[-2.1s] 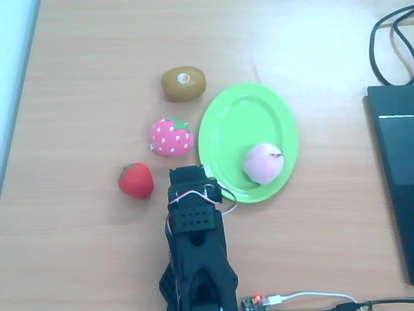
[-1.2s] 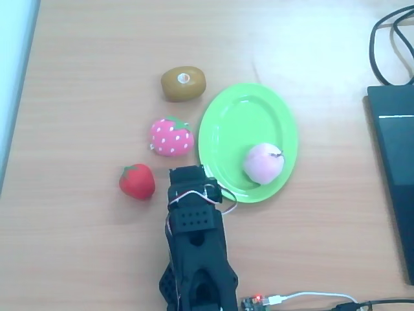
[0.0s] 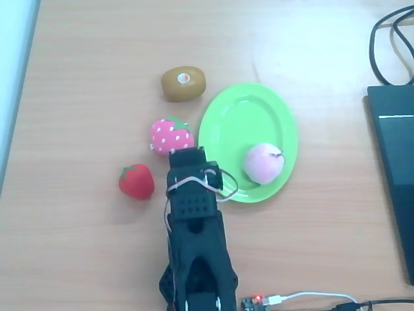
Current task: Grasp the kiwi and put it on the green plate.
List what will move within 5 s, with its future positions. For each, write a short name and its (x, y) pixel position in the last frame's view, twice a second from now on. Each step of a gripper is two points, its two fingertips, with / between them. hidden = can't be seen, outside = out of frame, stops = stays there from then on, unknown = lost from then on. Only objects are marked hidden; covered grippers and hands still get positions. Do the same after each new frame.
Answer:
gripper: (193, 177)/(193, 176) (198, 139)/(198, 139) (198, 117)/(198, 116) (194, 109)/(190, 82) (191, 98)/(186, 62) (191, 91)/(186, 53) (195, 101)/(191, 63) (195, 103)/(191, 65) (195, 100)/(191, 63) (195, 103)/(191, 67) (195, 104)/(193, 75)

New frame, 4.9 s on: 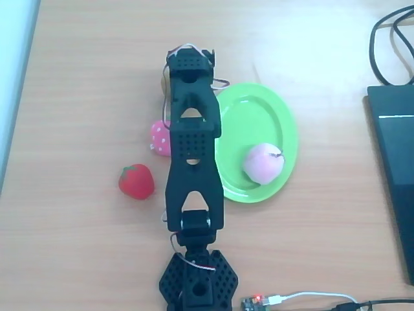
brown kiwi: (183, 84) (183, 82) (182, 73) (199, 73) (238, 96) (261, 118) (265, 120) (264, 120) (262, 113) stops
gripper: (195, 105)/(193, 73) (195, 100)/(193, 71) (194, 94)/(192, 64) (210, 96)/(211, 65) (248, 132)/(254, 102) (261, 141)/(271, 112) (257, 141)/(266, 110) (252, 137)/(261, 105) (223, 127)/(229, 94) (199, 134)/(199, 134) (196, 159)/(196, 159)

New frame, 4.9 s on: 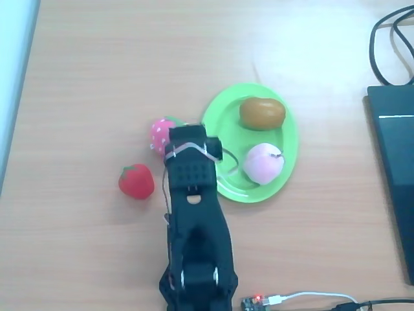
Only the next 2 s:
gripper: (194, 152)/(193, 152) (197, 184)/(197, 184) (196, 194)/(196, 194) stops

